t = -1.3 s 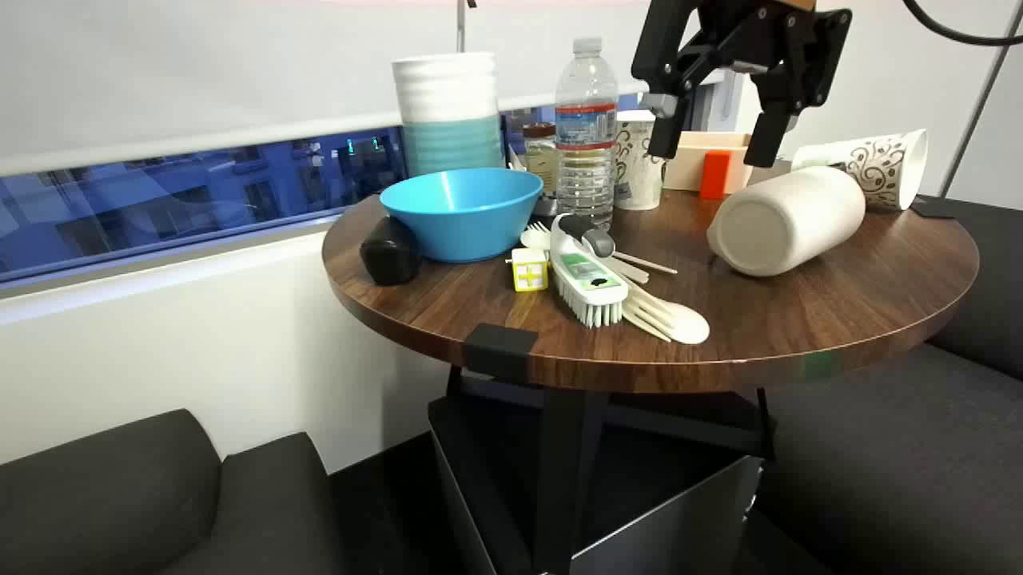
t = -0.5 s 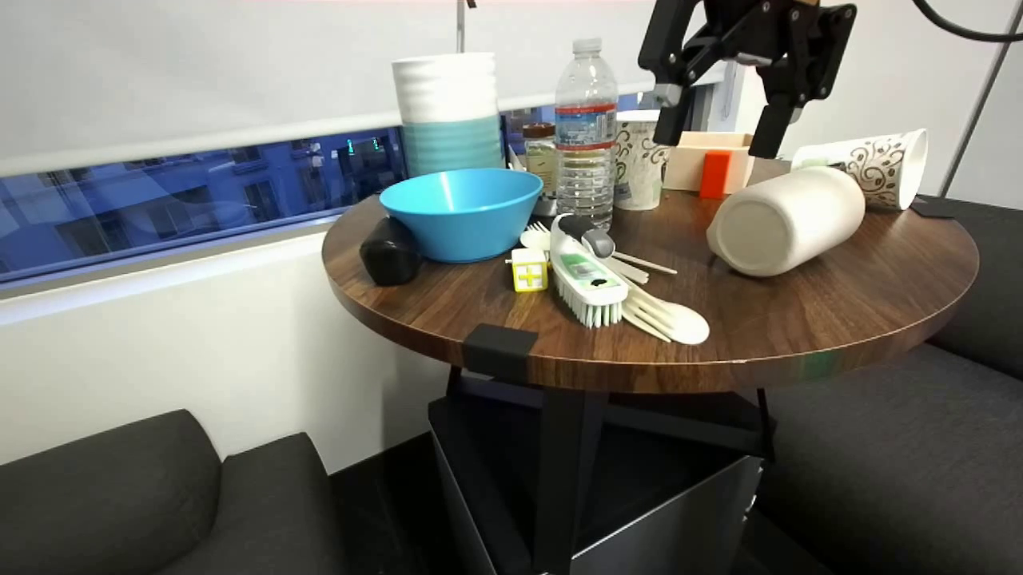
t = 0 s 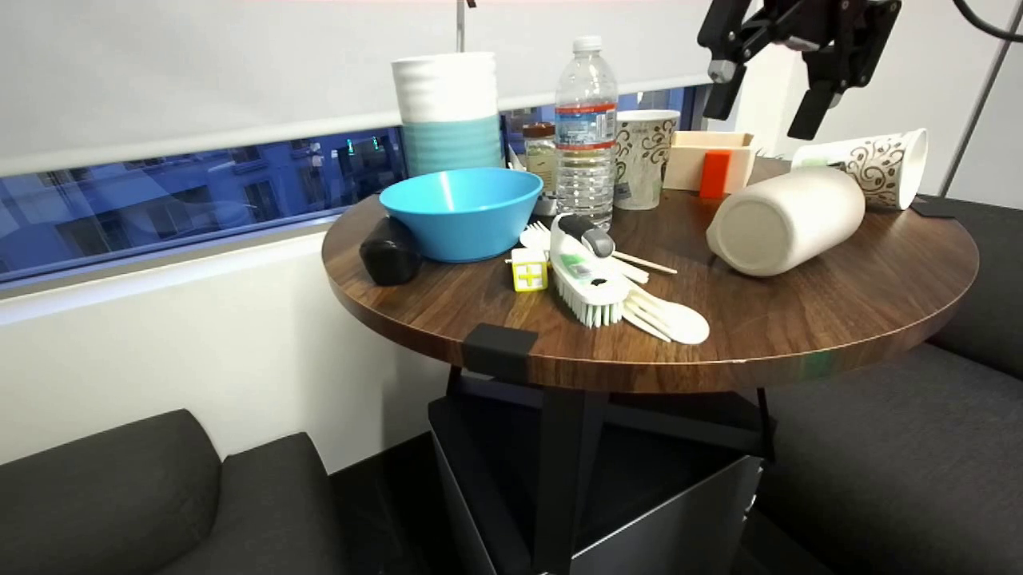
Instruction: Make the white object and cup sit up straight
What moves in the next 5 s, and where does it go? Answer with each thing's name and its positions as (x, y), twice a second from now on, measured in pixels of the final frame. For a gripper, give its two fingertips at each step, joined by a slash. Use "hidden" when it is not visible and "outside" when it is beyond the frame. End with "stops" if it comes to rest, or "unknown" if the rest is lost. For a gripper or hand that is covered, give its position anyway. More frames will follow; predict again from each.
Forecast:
white plastic container: (786, 220) (787, 221) (788, 221) (788, 222) (786, 221) (788, 210) (789, 183) (777, 163) (788, 163) (793, 177) (789, 193)
gripper: (798, 140)/(719, 123) (807, 154)/(748, 135) (814, 178)/(758, 148) (822, 200)/(765, 161) (815, 219)/(761, 179) (785, 200)/(761, 181) (768, 177)/(762, 172) (739, 161)/(732, 158) (755, 165)/(747, 164) (751, 188)/(742, 188) (759, 196)/(731, 195)

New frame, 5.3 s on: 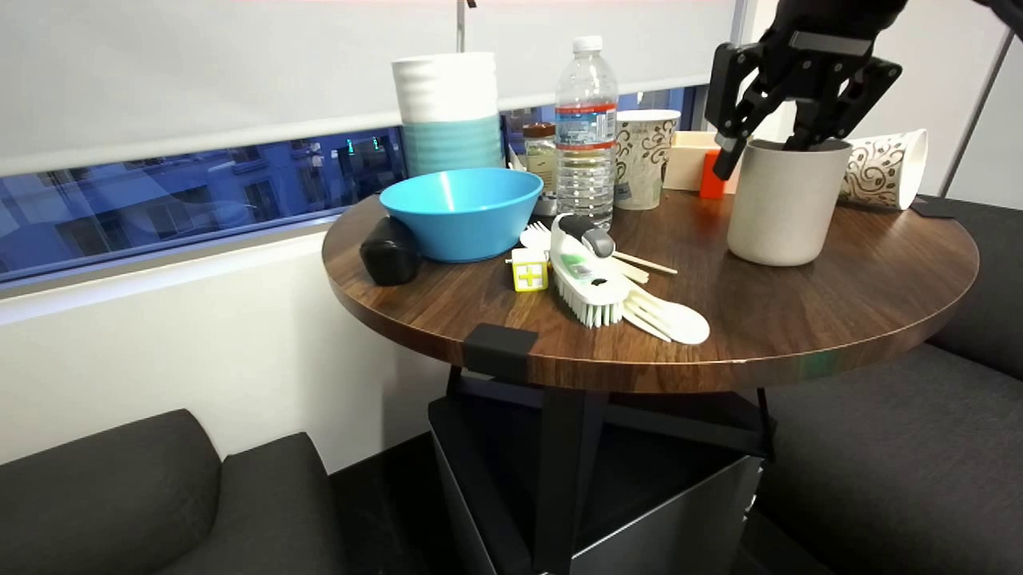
patterned paper cup: (865, 171) (865, 171) (865, 171) (865, 171) (865, 171) (865, 171) (881, 153) (898, 134) (908, 122) stops
gripper: (775, 179)/(722, 176) (857, 83)/(768, 54) (913, 97)/(824, 65) (925, 109)/(836, 77) (944, 136)/(856, 106) (920, 155)/(846, 128) (887, 152)/(857, 140) (878, 122)/(875, 121) (886, 93)/(882, 92) (890, 84)/(886, 83) (888, 106)/(883, 106)

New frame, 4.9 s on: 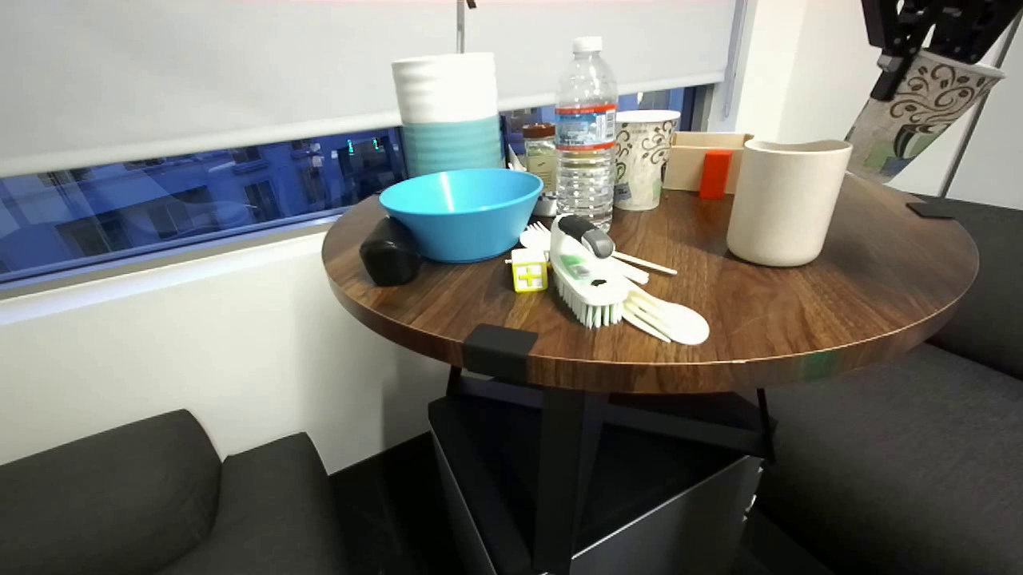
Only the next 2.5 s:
patterned paper cup: (916, 113) (901, 136) (886, 158) (880, 160) (874, 163) (870, 165)
gripper: (887, 101)/(882, 101) (876, 131)/(872, 131) (857, 147)/(853, 148) (864, 137)/(836, 143) (900, 32)/(843, 36) outside

